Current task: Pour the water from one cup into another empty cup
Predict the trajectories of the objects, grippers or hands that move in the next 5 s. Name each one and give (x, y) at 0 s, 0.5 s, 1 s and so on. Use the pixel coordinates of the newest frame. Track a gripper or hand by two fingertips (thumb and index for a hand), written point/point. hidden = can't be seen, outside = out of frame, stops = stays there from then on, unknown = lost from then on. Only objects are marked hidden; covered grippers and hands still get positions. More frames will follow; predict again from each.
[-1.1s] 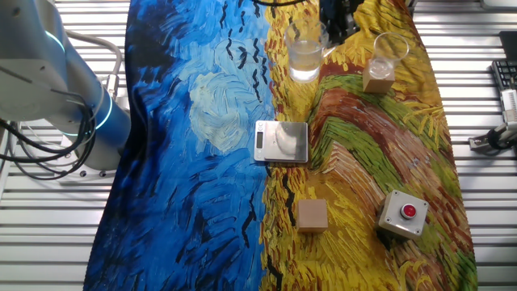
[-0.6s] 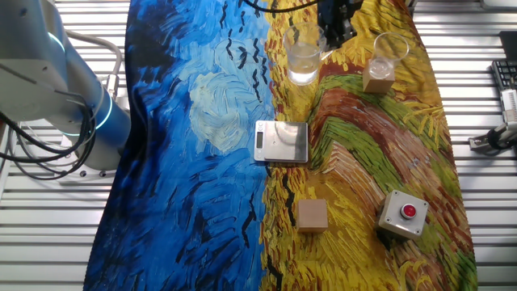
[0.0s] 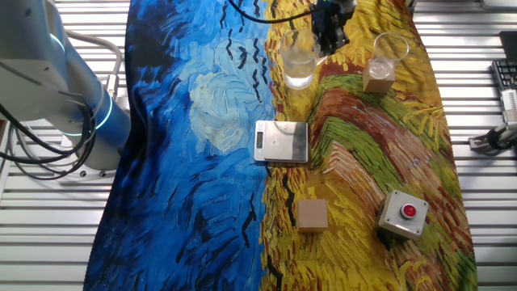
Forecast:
black robot hand: (318, 47)/(322, 55) (316, 50)/(321, 58) (315, 51)/(320, 59) (315, 52)/(320, 60) (315, 51)/(320, 60) (313, 49)/(321, 60) (313, 46)/(325, 62) (313, 44)/(329, 65) (317, 44)/(332, 64) (322, 40)/(337, 61) (326, 27)/(338, 49)
gripper: (318, 52)/(321, 57) (316, 55)/(318, 60) (315, 57)/(318, 62) (315, 57)/(318, 62) (315, 57)/(318, 62) (315, 57)/(318, 62) (316, 57)/(319, 63) (315, 52)/(324, 66) (316, 49)/(327, 66) (323, 45)/(334, 63) (325, 33)/(337, 51)

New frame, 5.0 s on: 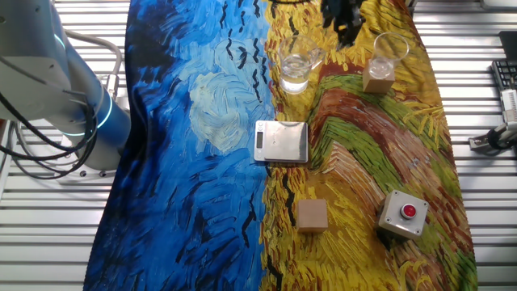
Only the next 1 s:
black robot hand: (326, 27)/(338, 49) (313, 6)/(326, 30) (313, 6)/(322, 25)
gripper: (325, 29)/(336, 47) (309, 9)/(321, 26) (314, 12)/(321, 25)

